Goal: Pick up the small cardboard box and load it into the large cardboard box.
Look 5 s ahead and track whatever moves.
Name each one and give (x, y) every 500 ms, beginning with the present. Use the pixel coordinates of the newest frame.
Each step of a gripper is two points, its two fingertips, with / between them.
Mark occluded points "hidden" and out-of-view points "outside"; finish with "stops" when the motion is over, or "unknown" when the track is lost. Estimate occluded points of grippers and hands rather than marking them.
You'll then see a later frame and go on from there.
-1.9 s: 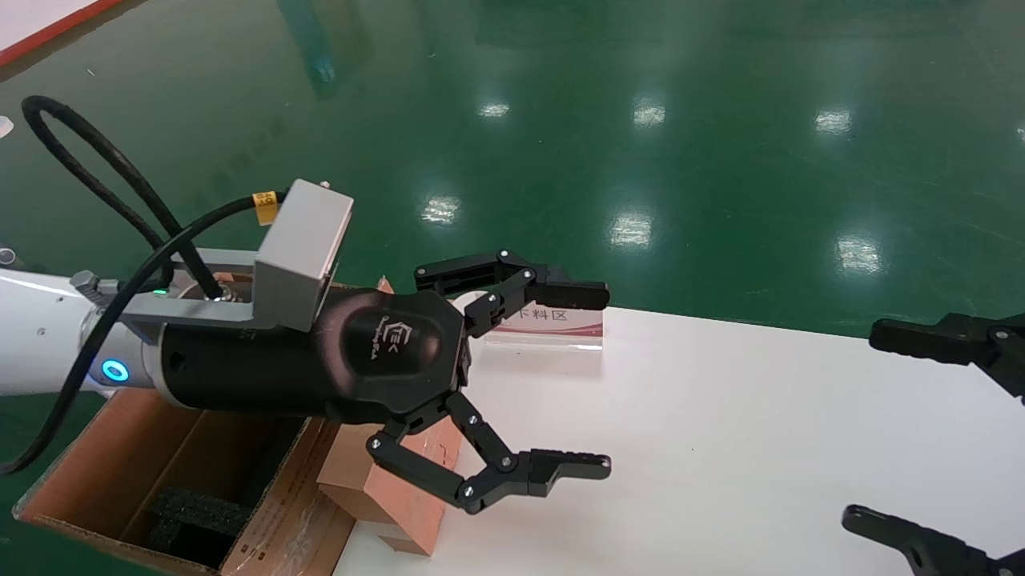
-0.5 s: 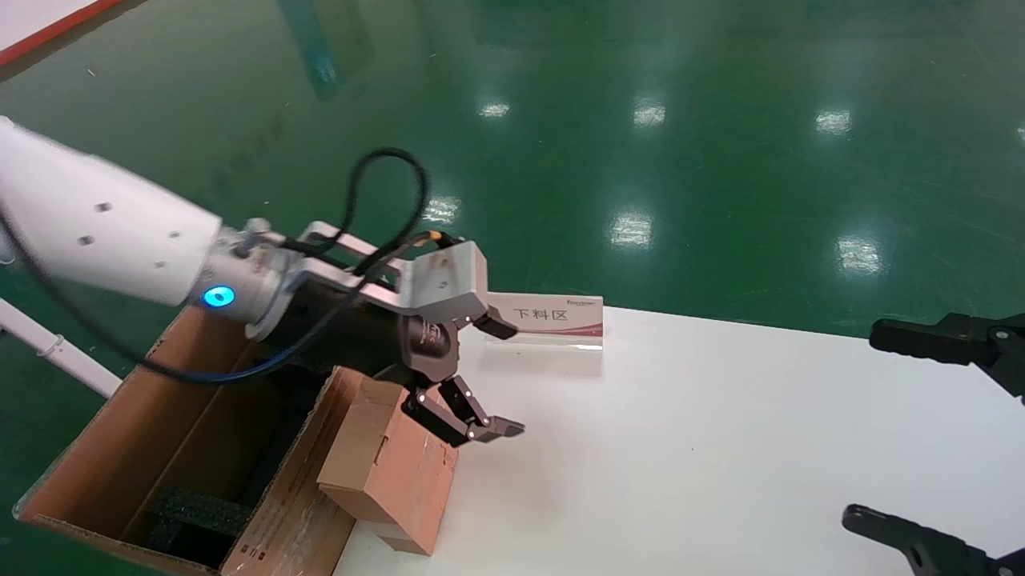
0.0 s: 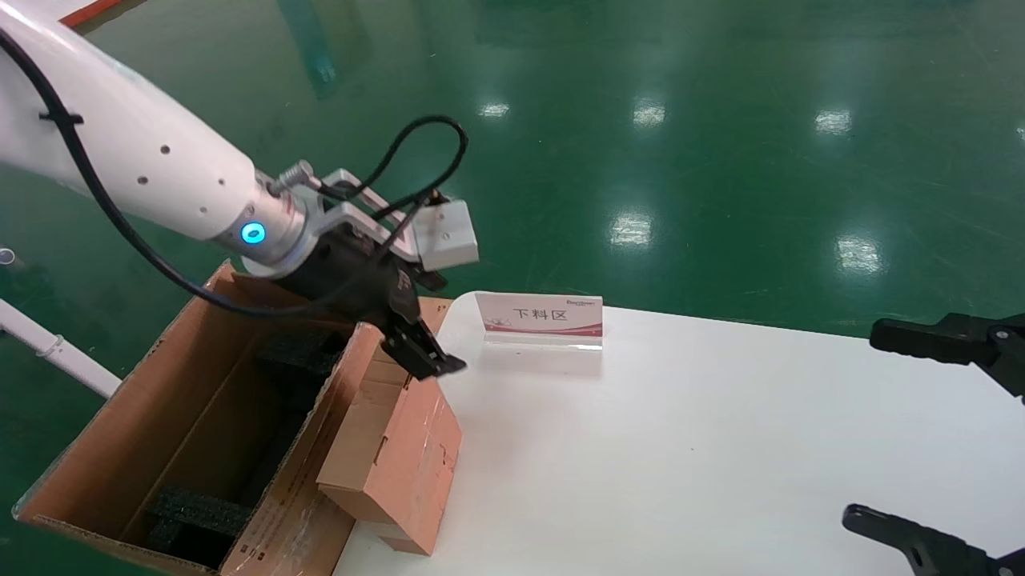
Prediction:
robot's left gripper: (469, 356)/(459, 289) (428, 371)/(413, 307) (391, 413)/(373, 348) (379, 423)/(359, 359) (373, 449)/(349, 387) (386, 468)/(359, 408) (391, 481)/(363, 422) (386, 493)/(358, 434) (393, 493)/(362, 437) stops

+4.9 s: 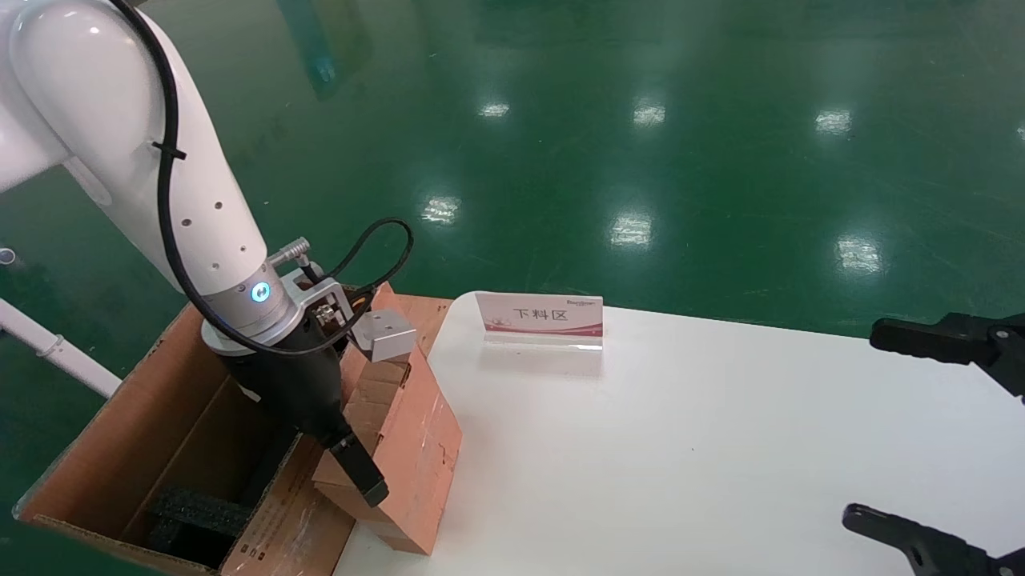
small cardboard box: (394, 445) (394, 445) (392, 445) (393, 451) (397, 430) (387, 277) (304, 216) (226, 254) (176, 370) (176, 388) (172, 393)
robot's left gripper: (392, 486)/(360, 432) (393, 485)/(361, 432) (392, 484)/(363, 435) (389, 477)/(370, 446) (389, 440)/(379, 426) (367, 292)/(357, 282) (275, 217)/(263, 208) (199, 281)/(188, 271) (174, 366)/(163, 357) (172, 391)/(161, 383) (165, 388)/(153, 381)
robot's right gripper: outside/(1019, 387) outside/(1019, 387) outside/(1017, 388) (993, 563)/(996, 399) (963, 506)/(967, 429) (957, 473)/(958, 454) (956, 468)/(957, 458) (956, 468)/(957, 458) (957, 477)/(958, 451) (967, 515)/(970, 423) (997, 569)/(1000, 397)

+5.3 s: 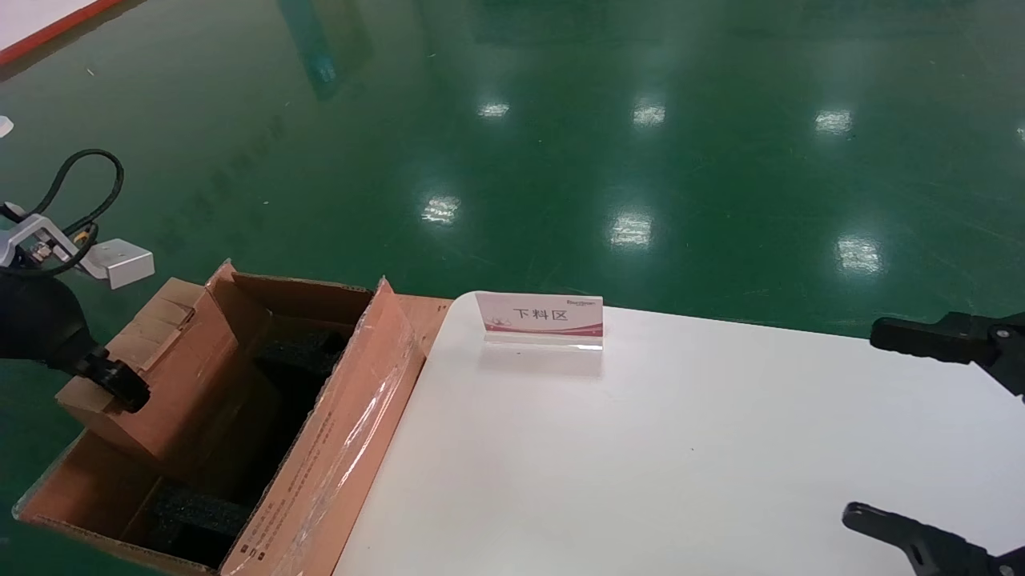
small cardboard box: (168, 390) (170, 397) (171, 401) (174, 407) (175, 410) (178, 413) (192, 416) (218, 439) (259, 466) stops
robot's left gripper: (161, 389)/(149, 382) (161, 395)/(149, 388) (163, 402)/(154, 396) (163, 411)/(156, 407) (159, 419)/(152, 414) (160, 422)/(147, 414) (166, 425)/(137, 408) (175, 419)/(130, 393) (214, 379)/(172, 347) (302, 359)/(277, 313) (349, 373)/(335, 314)

